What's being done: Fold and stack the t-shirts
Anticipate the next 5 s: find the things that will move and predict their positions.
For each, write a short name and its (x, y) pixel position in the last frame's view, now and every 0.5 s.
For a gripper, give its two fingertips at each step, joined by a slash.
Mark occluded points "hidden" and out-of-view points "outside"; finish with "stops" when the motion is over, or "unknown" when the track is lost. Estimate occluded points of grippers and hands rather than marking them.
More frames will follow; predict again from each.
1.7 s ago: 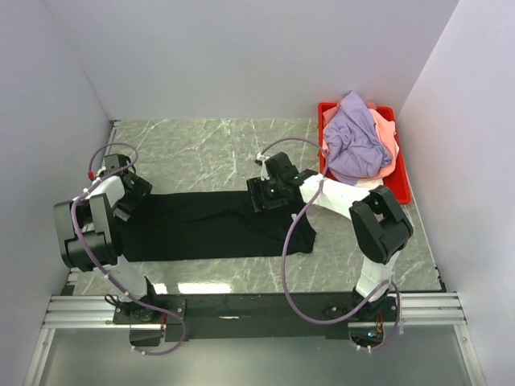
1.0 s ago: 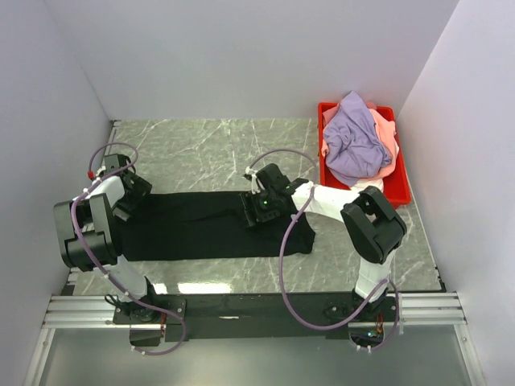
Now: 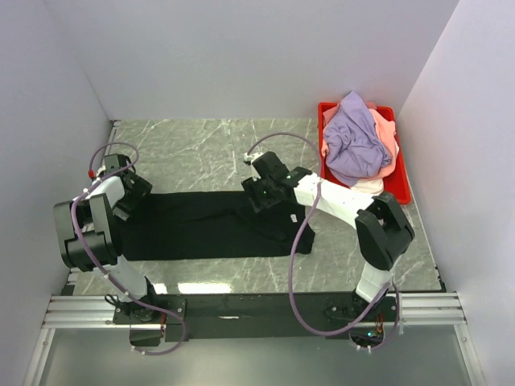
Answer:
black t-shirt: (212, 224) (212, 224) (212, 224) (212, 224) (212, 224) (212, 224) (214, 215) (223, 207) (237, 210) (246, 217) (247, 221)
robot's left gripper: (131, 215)/(147, 195) (131, 215)/(147, 195) (131, 215)/(147, 195) (131, 214)/(147, 194) (130, 215)/(146, 195) (134, 200)/(151, 179) (154, 210)/(174, 193) (174, 223)/(195, 207) (211, 235)/(233, 222) (241, 251)/(266, 241) (218, 231)/(244, 219)
robot's right gripper: (252, 208)/(267, 200) (251, 210)/(256, 206) (248, 216)/(248, 216) (233, 228)/(233, 228) (214, 239)/(226, 235) (242, 225)/(262, 224) (261, 208)/(279, 212) (266, 173)/(284, 178) (257, 159)/(273, 164) (246, 149)/(263, 154) (254, 131)/(275, 133)

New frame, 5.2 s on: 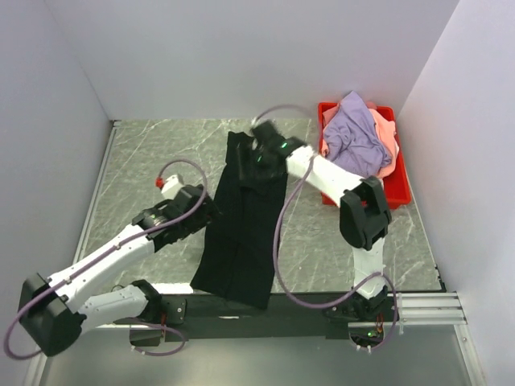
black t-shirt: (247, 221) (247, 221) (249, 216) (251, 212) (253, 208) (252, 209) stops
robot's left gripper: (195, 226)/(218, 211) (186, 234)/(208, 219) (194, 242)/(215, 228) (204, 258)/(224, 245) (202, 268)/(215, 260) (207, 276)/(211, 274) (208, 278)/(209, 278) (209, 281)/(209, 281) (207, 283)/(208, 282) (207, 283)/(207, 283) (209, 278)/(209, 278)
robot's right gripper: (242, 176)/(265, 174) (244, 204)/(267, 200) (250, 185)/(272, 183) (257, 177)/(278, 174) (260, 188)/(284, 185) (270, 218)/(292, 216) (259, 261)/(280, 253) (264, 296)/(280, 282) (270, 300)/(285, 287) (272, 298)/(280, 291) (277, 286)/(277, 286)

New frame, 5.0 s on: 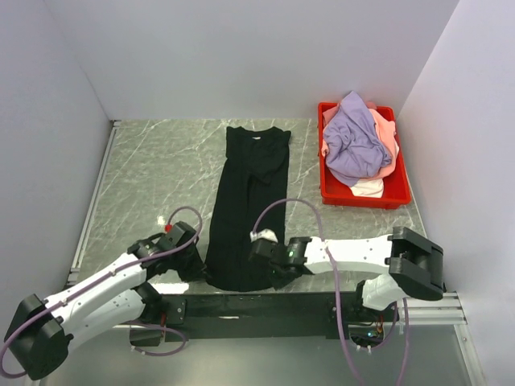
black t-shirt: (251, 211) (252, 195) (253, 181) stops
robot's left gripper: (210, 276)/(210, 276) (222, 223)/(222, 223) (222, 191)/(222, 191) (226, 177)/(226, 177) (225, 176)/(226, 176) (217, 171)/(234, 161) (202, 193)/(223, 180) (202, 214)/(218, 205) (212, 214)/(214, 213) stops
robot's right gripper: (277, 283)/(277, 283) (278, 225)/(278, 225) (278, 200)/(278, 200) (280, 189)/(280, 189) (278, 183)/(278, 183) (273, 173)/(288, 172) (272, 192)/(289, 191) (269, 211)/(285, 211) (270, 213)/(285, 213) (268, 224)/(283, 221) (275, 226)/(284, 223)

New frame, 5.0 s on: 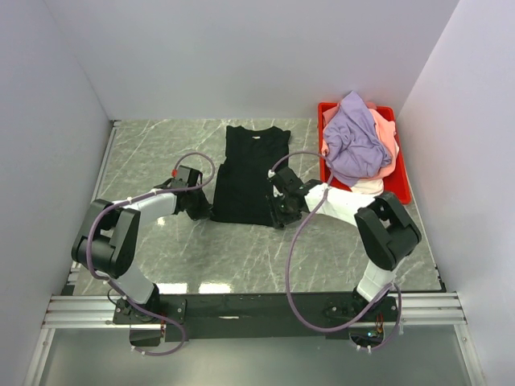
black t-shirt: (252, 178) (251, 182) (248, 200) (246, 216) (246, 210) (248, 203) (249, 201) (251, 198) stops
robot's left gripper: (213, 215)/(213, 215) (210, 217)/(210, 217) (197, 223)/(197, 223) (188, 222)/(188, 222) (192, 201)/(192, 201) (208, 174)/(208, 174) (218, 164)/(218, 164) (225, 162)/(225, 162) (224, 165)/(236, 159) (218, 161)/(239, 150) (222, 189)/(242, 178)
robot's right gripper: (274, 226)/(285, 223) (276, 227)/(276, 227) (268, 247)/(268, 247) (260, 261)/(260, 261) (266, 240)/(266, 240) (276, 213)/(276, 213) (280, 200)/(280, 200) (281, 195)/(281, 195) (286, 192)/(291, 194) (267, 186)/(283, 187) (247, 176)/(261, 180)

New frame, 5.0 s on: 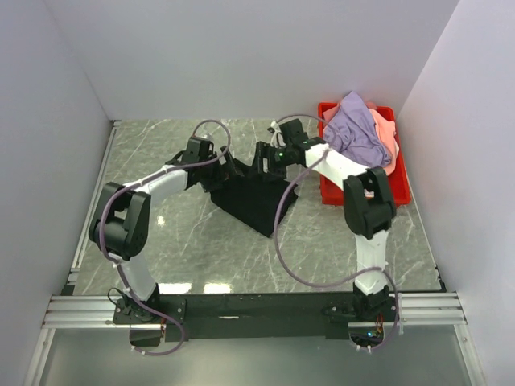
black t-shirt: (253, 198) (250, 199) (249, 202) (249, 202) (244, 203) (226, 205) (186, 201) (177, 187) (165, 174) (147, 157) (138, 153)
robot's left gripper: (223, 186)/(243, 175) (220, 200)/(239, 189) (207, 202)/(230, 191) (203, 205)/(224, 195) (218, 204)/(222, 203) (196, 209)/(196, 209) (157, 205)/(157, 205) (152, 188)/(152, 188) (135, 172)/(135, 172) (119, 152)/(119, 152) (109, 150)/(112, 149)
robot's right gripper: (248, 177)/(263, 180) (246, 167)/(260, 173) (254, 167)/(270, 169) (280, 206)/(298, 205) (289, 207)/(308, 206) (294, 207)/(314, 205) (295, 207)/(314, 206) (296, 207)/(316, 207) (298, 206)/(318, 207) (301, 206)/(322, 206) (307, 206)/(328, 207)

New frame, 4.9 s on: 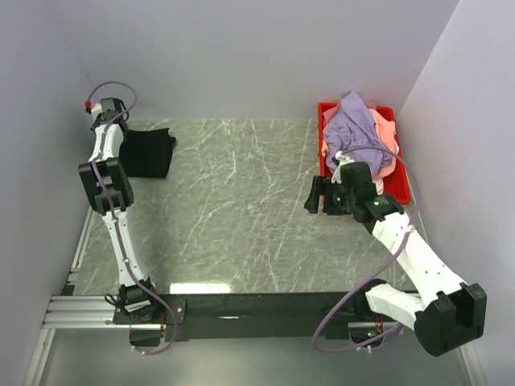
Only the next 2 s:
robot's left gripper: (111, 150)/(111, 150) (105, 138)/(127, 128) (149, 133)/(175, 117) (175, 204)/(201, 190) (167, 208)/(191, 191)
robot's right gripper: (306, 205)/(327, 206) (309, 205)/(330, 206) (313, 201)/(336, 202) (313, 205)/(336, 206) (316, 201)/(338, 203)

